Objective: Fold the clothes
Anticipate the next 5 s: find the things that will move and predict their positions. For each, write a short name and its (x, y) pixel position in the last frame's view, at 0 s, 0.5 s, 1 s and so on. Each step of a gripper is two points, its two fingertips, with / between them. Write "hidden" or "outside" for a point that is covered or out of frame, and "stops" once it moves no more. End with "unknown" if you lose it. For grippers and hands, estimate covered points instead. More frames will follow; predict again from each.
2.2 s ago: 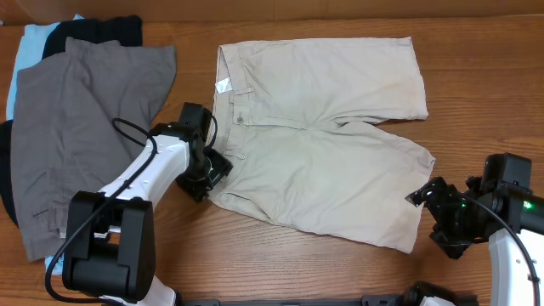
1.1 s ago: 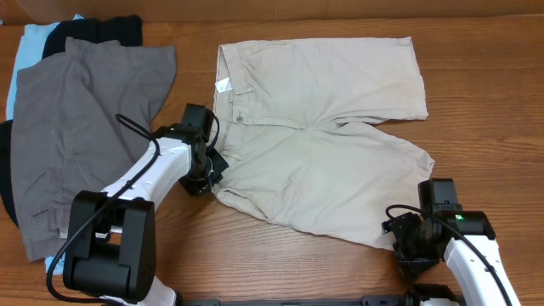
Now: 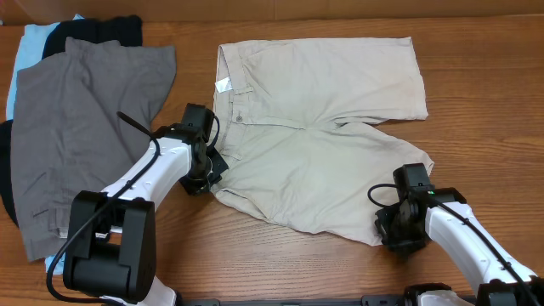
beige shorts: (321, 139) (318, 128) (316, 119) (315, 121) (315, 122) (307, 114) (296, 100) (294, 96) stops
robot's left gripper: (213, 182)/(213, 182) (203, 170)/(204, 170) (195, 145)/(195, 144) (192, 154)/(192, 154) (193, 140)/(193, 140) (189, 88)/(189, 88) (185, 69)/(186, 69) (147, 65)/(180, 42) (155, 70)/(197, 58) (158, 80)/(201, 71) (158, 81)/(201, 73)
robot's right gripper: (381, 236)/(386, 246) (384, 236)/(384, 236) (403, 199)/(403, 199) (433, 193)/(433, 193) (432, 157)/(432, 157) (415, 100)/(415, 100) (394, 83)/(394, 83) (377, 48)/(409, 61) (384, 93)/(418, 111) (378, 119)/(412, 138) (371, 119)/(401, 136)

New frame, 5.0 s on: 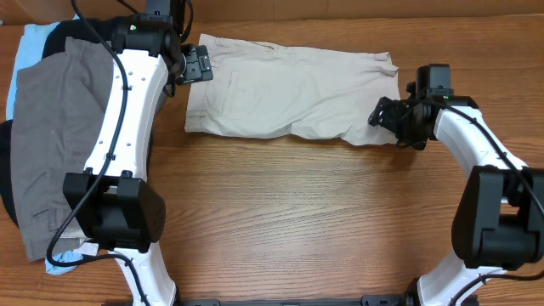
beige shorts: (293, 93) (303, 98) (323, 111) (332, 116) (332, 116) (332, 116) (332, 116) (332, 116) (317, 120) (299, 116) (293, 110)
robot's left gripper: (158, 81)/(201, 73) (158, 81)/(201, 73) (158, 83)/(201, 75) (181, 76)/(224, 75) (191, 80)/(227, 86) (205, 71)/(237, 82) (229, 91)/(256, 100) (249, 95)/(255, 96) (235, 106)/(236, 106) (215, 75)/(216, 75) (236, 71)/(237, 71)
robot's right gripper: (371, 119)/(401, 136) (378, 117)/(391, 123) (405, 152)/(405, 152) (412, 147)/(434, 164) (403, 120)/(427, 133) (398, 131)/(418, 143) (398, 131)/(419, 143) (399, 131)/(419, 142) (397, 116)/(411, 125) (381, 124)/(381, 124) (366, 135)/(366, 135)

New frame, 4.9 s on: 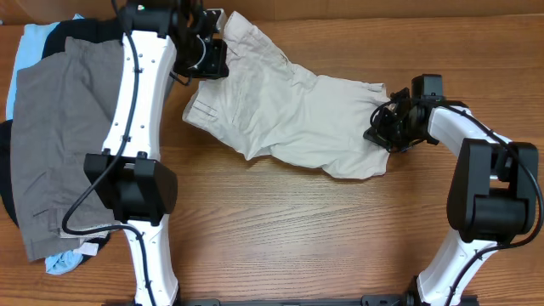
beige shorts: (286, 110) (325, 110) (337, 121) (336, 119) (335, 117) (335, 117) (353, 93) (404, 68) (429, 61) stops
robot's left gripper: (227, 72)/(228, 72) (306, 70)/(307, 70) (348, 101)/(354, 103) (360, 86)/(394, 94) (274, 32)/(314, 30) (226, 34)/(268, 29) (225, 34)/(267, 30) stops
robot's right gripper: (365, 136)/(365, 136) (366, 135)/(366, 135) (367, 131)/(367, 131) (419, 99)/(429, 112) (360, 120)/(389, 139) (358, 129)/(385, 146) (371, 115)/(372, 117) (442, 85)/(442, 87) (439, 79)/(440, 96) (455, 72)/(461, 109) (457, 75)/(480, 111)

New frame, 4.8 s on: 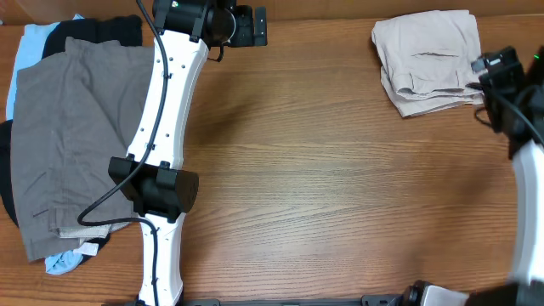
robot's left gripper: (221, 35)/(263, 31) (221, 35)/(263, 31) (220, 35)/(263, 31) (220, 35)/(263, 31) (220, 35)/(263, 31) (220, 35)/(263, 31) (220, 35)/(263, 31) (220, 35)/(263, 31) (220, 35)/(263, 31) (220, 35)/(263, 31) (202, 50)/(247, 47)
robot's right gripper: (482, 61)/(496, 102) (414, 121)/(441, 156) (404, 102)/(438, 119) (390, 128)/(432, 123) (377, 169)/(418, 160) (378, 175)/(419, 167) stops

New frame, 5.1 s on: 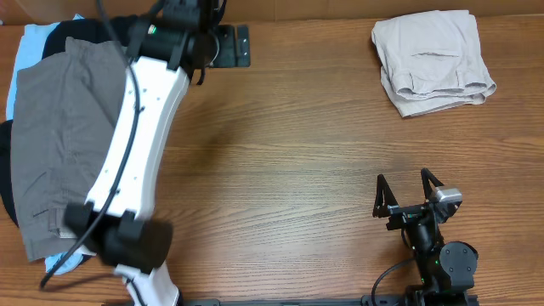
robot's left gripper: (194, 52)/(240, 49) (166, 74)/(213, 69) (134, 134)/(180, 129) (126, 167)/(173, 162) (127, 183)/(173, 177) stops

